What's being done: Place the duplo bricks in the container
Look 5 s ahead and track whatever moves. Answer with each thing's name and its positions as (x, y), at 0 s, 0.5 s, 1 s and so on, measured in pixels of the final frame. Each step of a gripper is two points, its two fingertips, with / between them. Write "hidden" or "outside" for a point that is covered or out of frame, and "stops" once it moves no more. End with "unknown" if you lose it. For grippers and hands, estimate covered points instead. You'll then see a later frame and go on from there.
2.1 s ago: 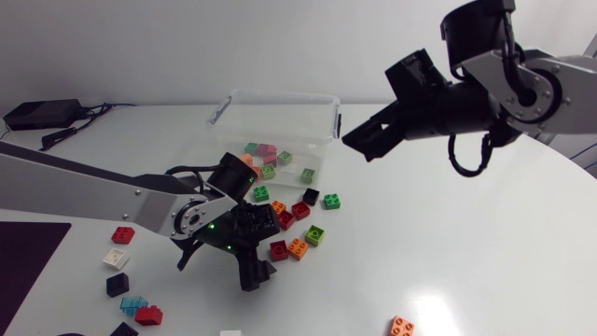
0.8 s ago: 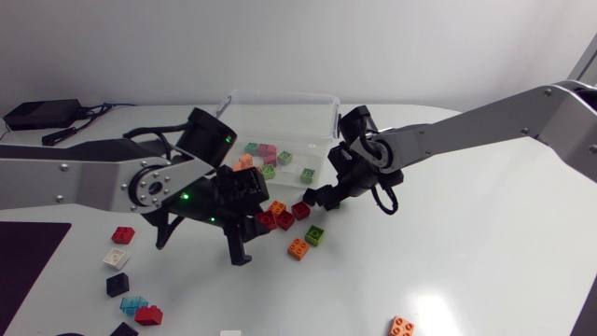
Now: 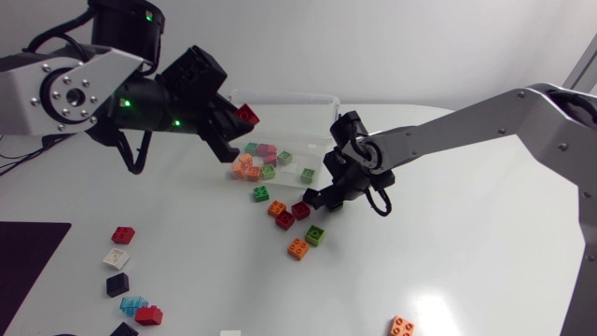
red duplo brick: (246, 116) (247, 87) (257, 114) (263, 152) stops
green duplo brick: (335, 202) hidden (349, 161) (340, 97) (318, 103) (297, 133) (285, 173) stops
green duplo brick: (261, 193) (261, 193) (261, 193) (261, 193) (261, 193) (261, 193) (261, 193) (262, 194) (263, 197) (248, 196) (238, 169)
robot's left gripper: (244, 123)/(252, 134) (244, 94)/(253, 102) (246, 88)/(267, 102) (219, 113)/(245, 134) (221, 162)/(239, 191) (239, 178)/(254, 205) (249, 186)/(261, 211) (260, 188)/(270, 209) (265, 196)/(268, 205) (248, 195)/(251, 205) (237, 178)/(242, 189)
robot's right gripper: (328, 209)/(338, 204) (336, 187)/(346, 182) (341, 165)/(353, 159) (331, 100)/(344, 96) (302, 101)/(314, 96) (290, 112)/(317, 102) (309, 142)/(342, 128) (331, 194)/(358, 175) (320, 218)/(341, 198) (306, 214)/(324, 195) (305, 208)/(313, 200)

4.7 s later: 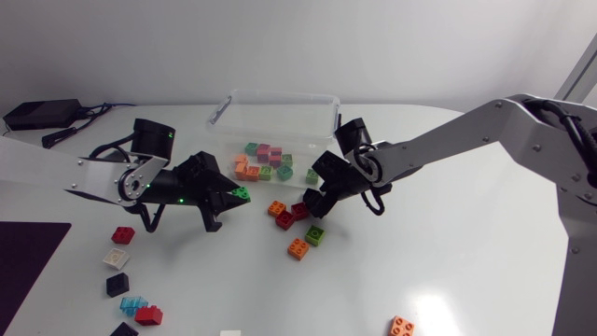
green duplo brick: (241, 195) (237, 152) (254, 108) (254, 137) (258, 158) (260, 158) (260, 158) (260, 158) (260, 158) hidden (262, 153)
black duplo brick: (311, 196) (313, 201) (329, 176) (335, 145) (316, 96) (293, 112) (302, 150) (305, 165) stops
robot's left gripper: (242, 194)/(246, 205) (238, 153)/(244, 164) (254, 104)/(262, 112) (246, 97)/(269, 114) (235, 133)/(258, 159) (228, 101)/(256, 129) (231, 130)/(256, 164) (260, 198)/(265, 235) (274, 197)/(269, 231) (282, 194)/(274, 223) (277, 215)/(273, 225)
robot's right gripper: (305, 212)/(321, 195) (311, 212)/(318, 205) (327, 191)/(334, 182) (333, 160)/(342, 150) (311, 113)/(321, 106) (287, 120)/(296, 113) (285, 117)/(311, 101) (329, 138)/(360, 114) (344, 190)/(371, 163) (330, 221)/(353, 193) (321, 243)/(341, 215)

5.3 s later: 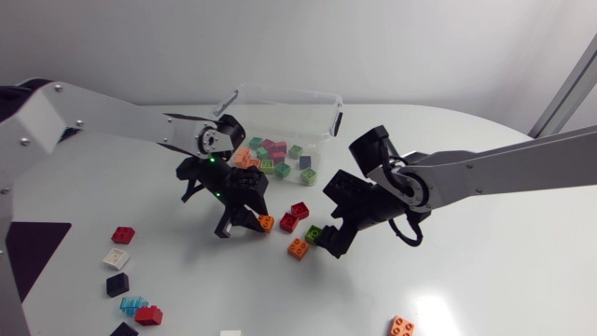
orange duplo brick: (265, 223) (251, 178) (259, 132) (268, 86) (265, 99) (260, 126) (257, 137) (257, 137) hidden hidden hidden
lime green duplo brick: (314, 235) (314, 235) (322, 216) (330, 197) (325, 160) (317, 118) (309, 122) (299, 156) (296, 170) stops
robot's left gripper: (267, 224)/(263, 234) (253, 180)/(250, 193) (262, 119)/(265, 131) (267, 86)/(274, 94) (260, 84)/(278, 102) (238, 97)/(259, 126) (251, 162)/(261, 201) (275, 201)/(276, 239) (289, 207)/(287, 241) (293, 219)/(290, 242) (283, 224)/(282, 236)
robot's right gripper: (314, 250)/(334, 222) (311, 251)/(329, 225) (313, 246)/(320, 235) (325, 213)/(332, 202) (329, 176)/(338, 166) (317, 123)/(326, 115) (304, 108)/(314, 102) (336, 122)/(363, 103) (363, 199)/(386, 172) (354, 210)/(376, 184) (317, 219)/(334, 192)

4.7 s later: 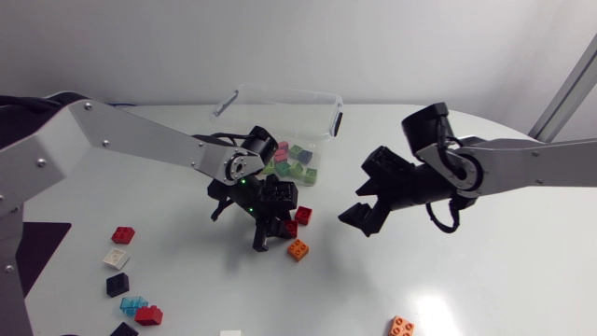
red duplo brick: (289, 229) (279, 202) (271, 173) (267, 105) (267, 77) (262, 131) (261, 147) (261, 147) hidden hidden hidden
red duplo brick: (303, 215) (303, 215) (303, 215) (305, 212) (318, 187) (327, 147) (316, 112) (312, 137) (312, 154) (312, 157) (312, 161)
robot's left gripper: (290, 229)/(289, 242) (279, 208)/(277, 221) (270, 175)/(271, 190) (267, 108)/(271, 121) (265, 76)/(272, 84) (251, 81)/(272, 102) (220, 85)/(247, 116) (242, 163)/(257, 203) (284, 215)/(279, 258) (300, 240)/(284, 277) (305, 239)/(294, 265)
robot's right gripper: (338, 225)/(357, 199) (306, 225)/(321, 197) (299, 234)/(311, 211) (304, 226)/(309, 217) (316, 203)/(322, 191) (327, 171)/(334, 160) (313, 124)/(321, 116) (300, 110)/(312, 102) (342, 135)/(368, 112) (372, 271)/(389, 231) (398, 310)/(409, 264)

